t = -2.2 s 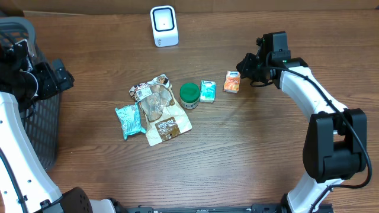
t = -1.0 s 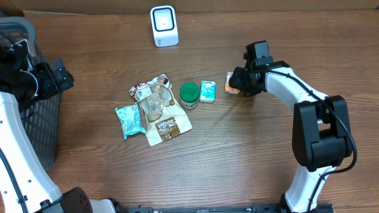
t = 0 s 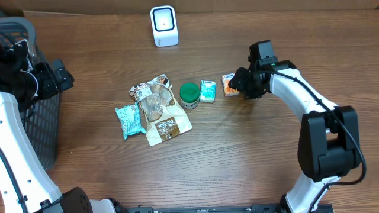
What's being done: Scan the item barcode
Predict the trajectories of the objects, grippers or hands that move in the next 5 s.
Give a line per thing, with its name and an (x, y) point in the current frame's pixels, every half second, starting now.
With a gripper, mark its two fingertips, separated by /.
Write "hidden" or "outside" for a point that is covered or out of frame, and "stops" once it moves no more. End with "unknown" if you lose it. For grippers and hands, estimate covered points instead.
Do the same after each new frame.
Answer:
orange tissue pack: (230, 85) (231, 84) (230, 84) (225, 80) (214, 66) (208, 53) (207, 53) (204, 54) (199, 33) (194, 11) hidden
robot's right gripper: (230, 85)/(240, 90) (231, 87)/(243, 91) (231, 90)/(239, 92) (230, 93)/(230, 93) (216, 68)/(216, 68) (212, 62)/(212, 62) (212, 63)/(212, 63) (208, 64)/(208, 64) (206, 61)/(206, 61) (185, 6)/(185, 6) (171, 12)/(171, 12)

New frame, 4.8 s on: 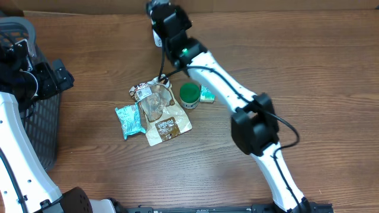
orange tissue pack: hidden (167, 12) (166, 11) (165, 9) (203, 30) (253, 67) (283, 89) (284, 94) (284, 95) hidden hidden
robot's right gripper: (171, 11)/(171, 11) (173, 17)/(173, 17) (173, 18)/(173, 18) (177, 18)/(177, 18) (240, 41)/(240, 41) (271, 78)/(271, 78) (286, 96)/(289, 97) (278, 83)/(294, 97) (229, 81)/(239, 86) (210, 93)/(216, 96) (210, 96)/(214, 98)

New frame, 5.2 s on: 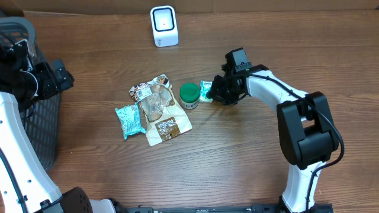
teal tissue pack: (207, 92) (217, 89) (216, 62) (211, 57) (205, 53) (193, 68) (204, 40) hidden hidden hidden (167, 21)
robot's right gripper: (210, 97)/(211, 97) (221, 93)/(221, 93) (220, 69)/(220, 69) (213, 61)/(213, 61) (209, 62)/(209, 62) (199, 76)/(199, 76) (210, 44)/(210, 44) (190, 9)/(190, 9) (179, 18)/(179, 18) (174, 24)/(174, 23) (171, 24)/(171, 24)

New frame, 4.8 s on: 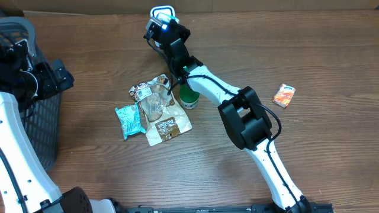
teal tissue pack: (167, 21) hidden (223, 31) (255, 55) (268, 83) (270, 91) stops
robot's right gripper: (174, 23)/(174, 23) (166, 24)/(166, 24) (206, 17)/(206, 17) (269, 64)/(269, 64) (272, 88)/(272, 88) (273, 94)/(279, 97) (274, 88)/(286, 95) (263, 77)/(278, 83) (216, 75)/(232, 77) (177, 91)/(197, 88) (178, 92)/(202, 85)

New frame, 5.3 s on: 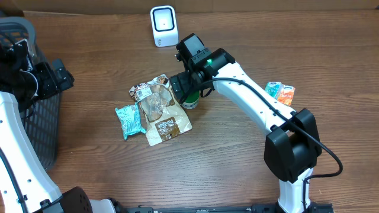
white jar with green lid: (189, 96) (189, 96) (189, 96) (189, 96) (190, 96) (192, 95) (196, 94) (190, 78) (183, 55) (184, 45) (169, 22)
robot's right gripper: (176, 91)/(202, 80) (179, 96)/(198, 78) (180, 99)/(197, 80) (183, 100)/(197, 84) (183, 99)/(197, 84) (186, 96)/(197, 87) (196, 88)/(210, 89) (190, 72)/(201, 79) (185, 45)/(192, 52) (190, 39)/(198, 45) (166, 25)/(182, 19)

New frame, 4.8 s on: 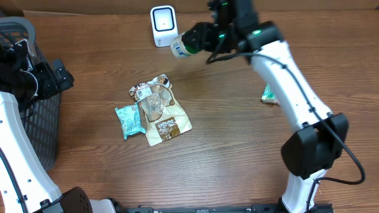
orange tissue pack: (285, 96) (285, 96) (285, 96) (285, 96) (285, 96) hidden (285, 96) (290, 96) (300, 94) (304, 93) (304, 93)
teal tissue pack: (272, 92) (272, 92) (272, 92) (272, 92) (272, 92) (272, 92) (272, 92) (276, 93) (286, 93) stops
white jar with green lid: (185, 44) (162, 10) (165, 7) (165, 7) hidden (184, 7) (236, 80) (259, 95) (269, 93) (274, 96) (276, 97)
robot's right gripper: (185, 39)/(198, 40) (154, 11)/(167, 1) (171, 14)/(179, 3) (163, 16)/(170, 4) (162, 24)/(169, 11) (186, 16)/(202, 5) (232, 75)/(248, 74) (256, 90)/(270, 92) (267, 87)/(282, 90) (269, 78)/(291, 83) (219, 64)/(245, 66)

